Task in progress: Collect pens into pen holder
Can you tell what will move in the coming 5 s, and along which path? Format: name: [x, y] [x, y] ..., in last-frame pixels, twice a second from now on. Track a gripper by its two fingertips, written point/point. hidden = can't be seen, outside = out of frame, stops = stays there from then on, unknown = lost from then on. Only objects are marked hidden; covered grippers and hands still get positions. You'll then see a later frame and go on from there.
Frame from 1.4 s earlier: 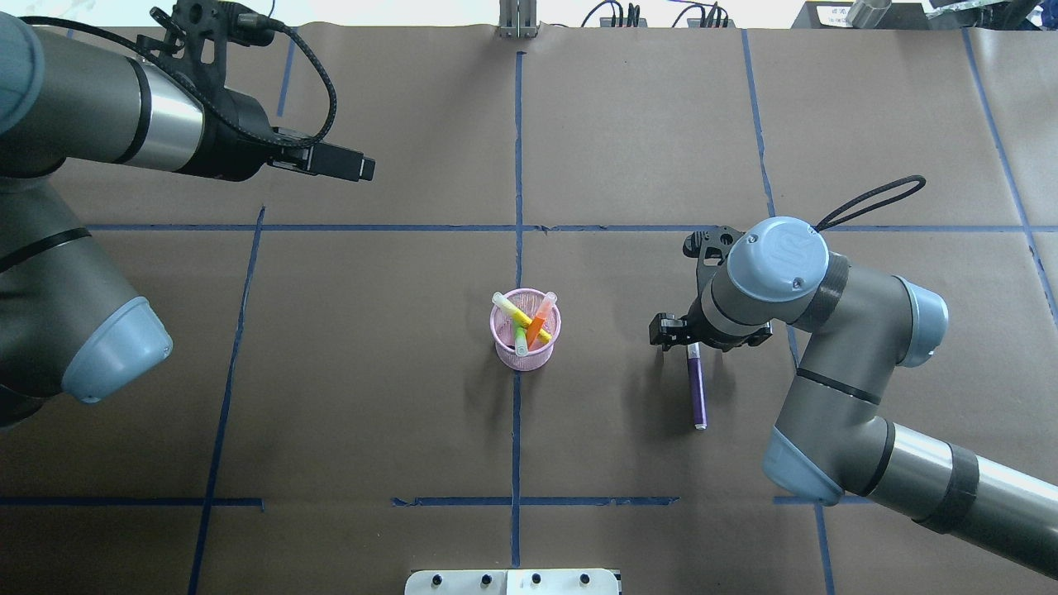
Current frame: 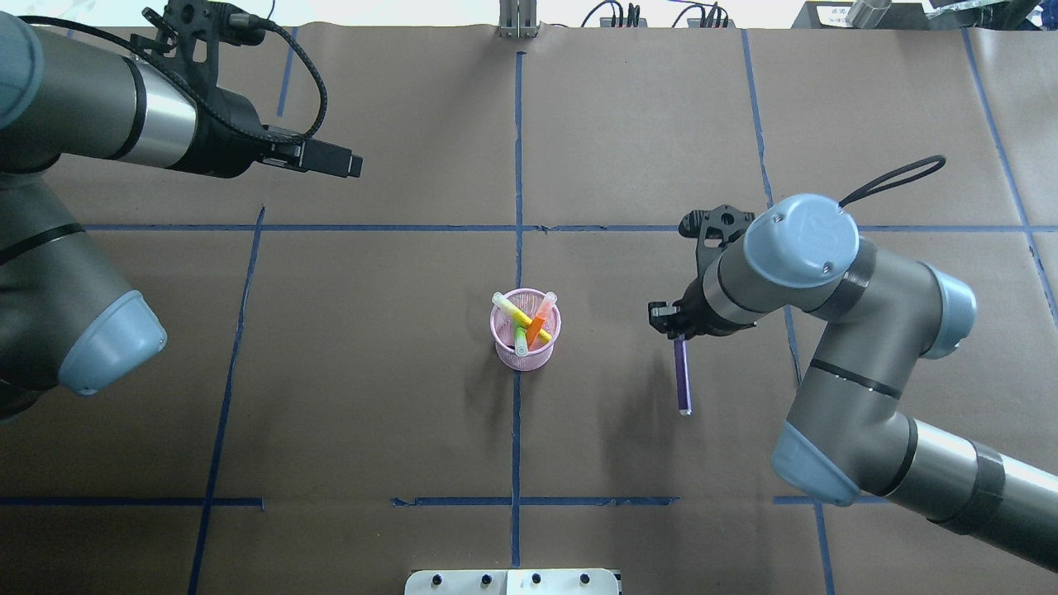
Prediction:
purple pen: [681, 367] [643, 313] [604, 259] [572, 231] [556, 263] [540, 295] [534, 317] hidden [536, 326] stops
robot's left gripper: [299, 153]/[358, 167] [263, 140]/[323, 156] [219, 121]/[280, 145] [197, 123]/[259, 148] [180, 135]/[240, 162] [177, 138]/[237, 164] [177, 138]/[237, 165] [176, 138]/[236, 165] [145, 120]/[205, 148] [49, 95]/[111, 121] outside
robot's right gripper: [671, 339]/[682, 339] [655, 265]/[667, 266] [626, 186]/[637, 187] [564, 189]/[576, 188] [533, 238]/[546, 236] [528, 263]/[540, 260] [518, 285]/[530, 282] [482, 288]/[539, 272] [491, 255]/[559, 238] [589, 195]/[654, 186] [794, 147]/[856, 144]

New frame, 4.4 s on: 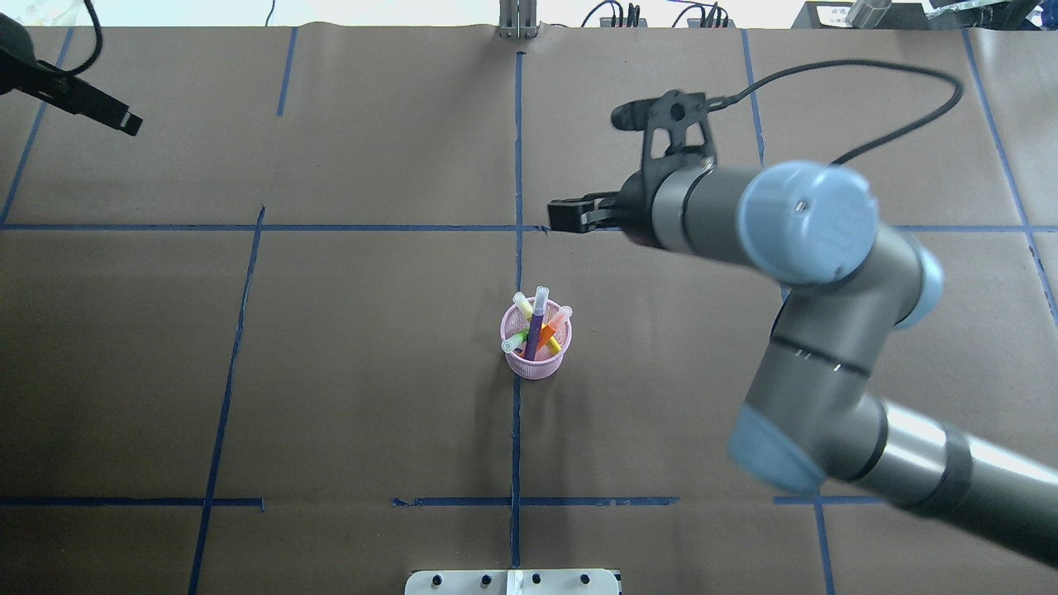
robot's left gripper: [70, 100]/[131, 126] outside/[17, 108] outside outside outside outside outside outside outside stops
robot's right gripper: [558, 209]/[623, 197] [753, 150]/[816, 149] [949, 147]/[1005, 140] outside outside outside outside outside outside stops

